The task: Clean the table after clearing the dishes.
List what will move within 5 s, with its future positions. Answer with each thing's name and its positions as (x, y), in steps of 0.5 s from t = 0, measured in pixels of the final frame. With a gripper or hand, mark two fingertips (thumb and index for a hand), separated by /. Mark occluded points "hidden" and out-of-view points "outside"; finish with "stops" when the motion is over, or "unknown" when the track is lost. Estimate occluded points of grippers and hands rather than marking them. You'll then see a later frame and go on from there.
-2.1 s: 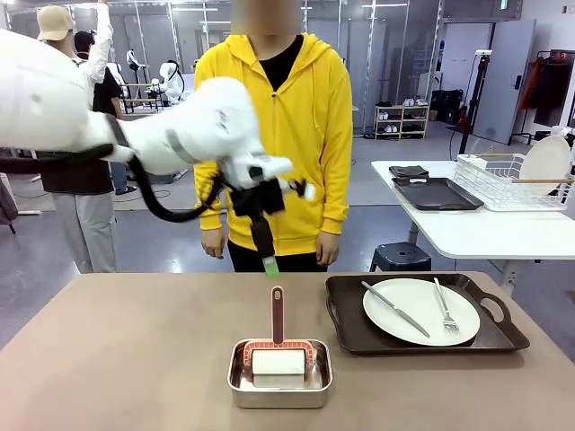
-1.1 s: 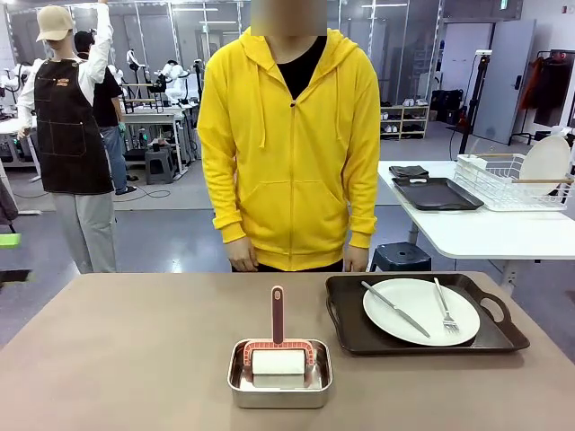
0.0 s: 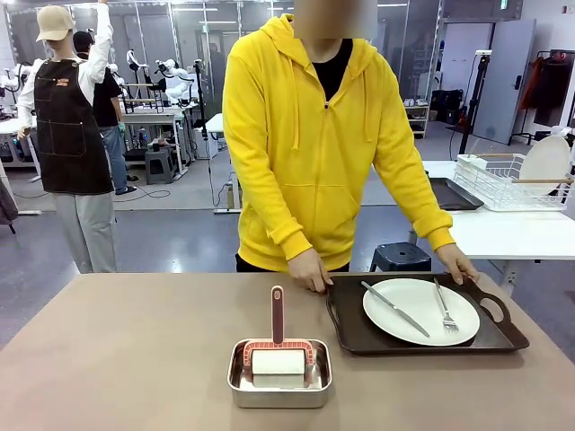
dark serving tray: (425, 313) (398, 295) (358, 274) (375, 230) (422, 192) (430, 189) (434, 191) stops
white plate: (421, 312) (397, 292) (358, 268) (376, 225) (422, 189) (427, 186) (430, 188) stops
table knife: (396, 310) (378, 294) (346, 273) (367, 229) (421, 192) (427, 189) hidden hidden (431, 191) hidden hidden
metal fork: (446, 307) (418, 286) (369, 258) (385, 220) (426, 185) (429, 182) hidden hidden (432, 186) stops
hand on the left: (331, 283)/(323, 291) (312, 283)/(307, 293) (286, 279)/(288, 290) (322, 241)/(323, 248) (405, 202)/(405, 208) (427, 198)/(423, 205) outside outside (431, 187)/(426, 192) outside outside
hand on the right: (459, 282)/(473, 281) (415, 260)/(428, 259) (348, 239)/(356, 238) (355, 207)/(362, 206) (385, 182)/(393, 180) outside outside outside (386, 178)/(391, 181) outside outside
robot's right gripper: outside outside outside outside (514, 263)/(506, 242) (417, 259)/(404, 263) (395, 273)/(385, 283) (398, 266)/(388, 276) (357, 270)/(354, 284) (311, 278)/(310, 293) (293, 295)/(294, 310)

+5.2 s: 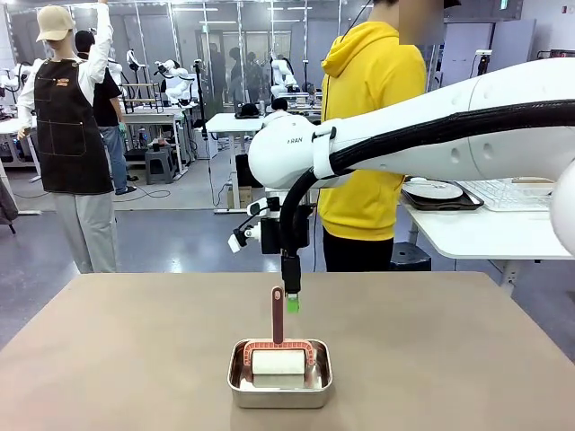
pink lint roller: (279, 344) (279, 344) (279, 344) (279, 344) (278, 343) (277, 341) (280, 319) (285, 303) (298, 301) (318, 300) (349, 290)
metal fork: (432, 186) (432, 186) (432, 186) (432, 186) (432, 186) (432, 186) (432, 186) (432, 186) (428, 182) (422, 174) (431, 150)
dark grey cloth: hidden hidden hidden hidden hidden hidden (404, 149) hidden hidden hidden (426, 151)
hand on the left: outside outside outside outside outside outside (483, 150)/(481, 157) (474, 158)/(471, 164) (453, 165)/(449, 172) (429, 169)/(424, 177) (428, 150)/(427, 158)
robot's right gripper: (292, 296)/(292, 311) (288, 299)/(286, 312) (285, 305)/(284, 314) (284, 312)/(283, 317) (281, 313)/(281, 314) (281, 313)/(281, 314) (281, 286)/(280, 289) (294, 267)/(292, 270) (292, 268)/(290, 271) (332, 268)/(328, 270) (376, 272)/(370, 269)

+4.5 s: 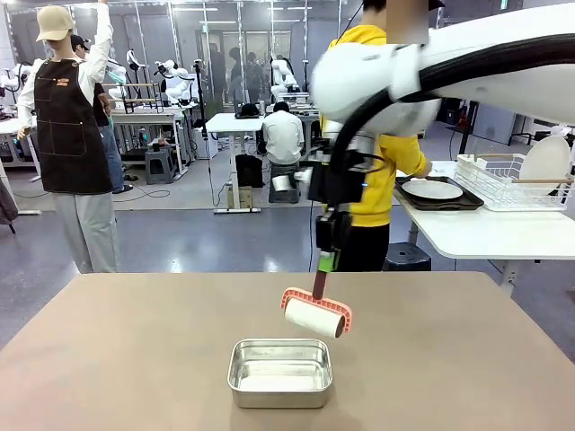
pink lint roller: (318, 300) (349, 290) (346, 294) (351, 300) (356, 306) (356, 312) (367, 313) (387, 314) (408, 314) (429, 314) (462, 316)
metal fork: (422, 174) (431, 150) (431, 135) (432, 129) (433, 124) (432, 130) (432, 129) (443, 133) (460, 145) (476, 157) (476, 157)
dark grey cloth: hidden (426, 151) (433, 135) (432, 131) (430, 126) (427, 133) (430, 131) hidden hidden hidden hidden
hand on the left: (429, 169)/(424, 177) (428, 150)/(427, 158) (430, 135)/(429, 142) (431, 130)/(431, 138) (432, 126)/(432, 134) (425, 129)/(425, 137) (436, 125)/(438, 132) (472, 120)/(475, 126) (512, 122)/(517, 125) (553, 124)/(560, 124) (490, 167)/(492, 172)
robot's right gripper: (332, 268)/(328, 270) (376, 272)/(370, 269) (373, 281)/(368, 276) (374, 280)/(369, 274) (387, 292)/(382, 286) (381, 306)/(376, 300) (389, 304)/(384, 298) (420, 303)/(415, 296) (434, 306)/(429, 300) (457, 306)/(451, 300) (486, 303)/(479, 299)

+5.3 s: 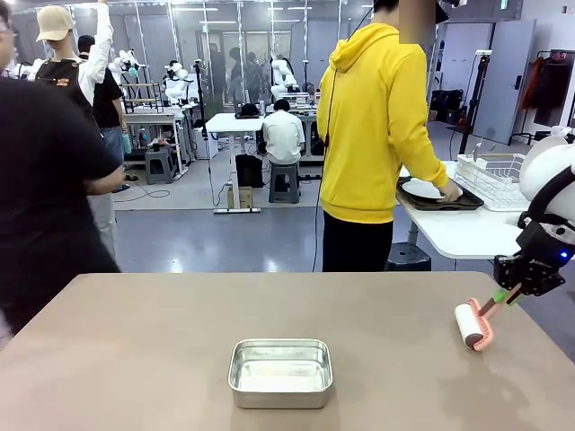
pink lint roller: (482, 317) (498, 318) (503, 307) (505, 300) (506, 301) (507, 301) (485, 283) (432, 256) (333, 262) (286, 311) (282, 319)
white plate: (432, 189) (428, 173) (431, 164) (433, 164) (432, 164) (430, 165) (430, 164) (431, 163) hidden (529, 160) (533, 167)
hand on the left: (452, 193)/(452, 200) (441, 170)/(441, 178) (435, 156)/(438, 164) (432, 156)/(437, 164) (430, 157)/(436, 165) (428, 158)/(434, 167) (428, 157)/(434, 166) (429, 155)/(433, 164) outside outside outside
robot's right gripper: (504, 301)/(496, 298) (525, 299)/(515, 297) (518, 292)/(508, 292) (527, 273)/(516, 274) (526, 278)/(516, 278) (526, 277)/(516, 278) (521, 273)/(512, 274) (446, 224)/(440, 229) (333, 239)/(332, 245) (288, 283)/(288, 289) (287, 285)/(286, 292)

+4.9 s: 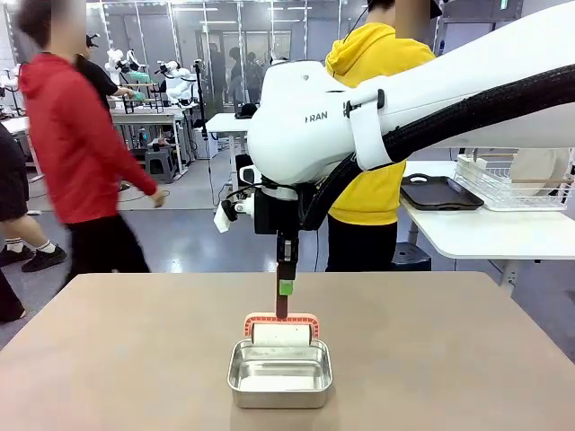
pink lint roller: (282, 317) (282, 328) (278, 339) (278, 345) stops
hand on the left: outside (477, 172)/(472, 184) (385, 214)/(378, 222) (389, 214)/(381, 222) (385, 216)/(377, 224) (344, 220)/(338, 227) (267, 236)/(264, 244) (225, 247)/(225, 256) (246, 251)/(244, 259) (243, 260)/(241, 268) (234, 266)/(231, 273)
hand on the right: outside outside outside outside outside (368, 210)/(370, 216) (341, 226)/(344, 233) (329, 241)/(332, 249) (340, 254)/(343, 261) (338, 262)/(341, 269) (338, 267)/(341, 273)
robot's right gripper: (286, 285)/(285, 292) (286, 296)/(285, 302) (282, 308)/(281, 314) (281, 315)/(281, 321) (281, 314)/(280, 326) (277, 294)/(276, 316) (280, 283)/(277, 309) (280, 283)/(277, 309) (280, 283)/(276, 309) (287, 275)/(278, 296) (327, 256)/(312, 247)

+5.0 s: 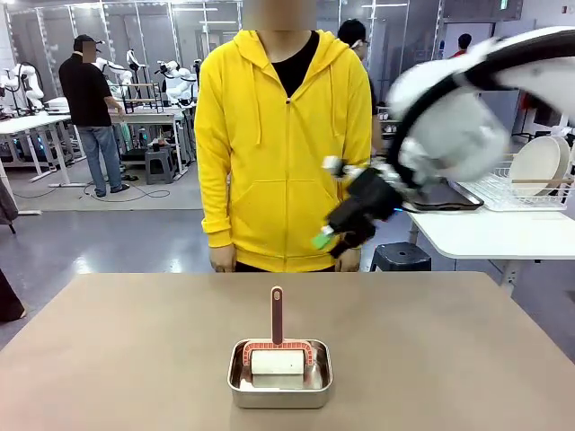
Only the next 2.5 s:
hand on the right: (338, 267)/(341, 273) (324, 268)/(328, 274) (326, 268)/(330, 274) stops
robot's right gripper: (327, 256)/(312, 247) (452, 253)/(467, 218) (560, 278)/(573, 240) outside stops

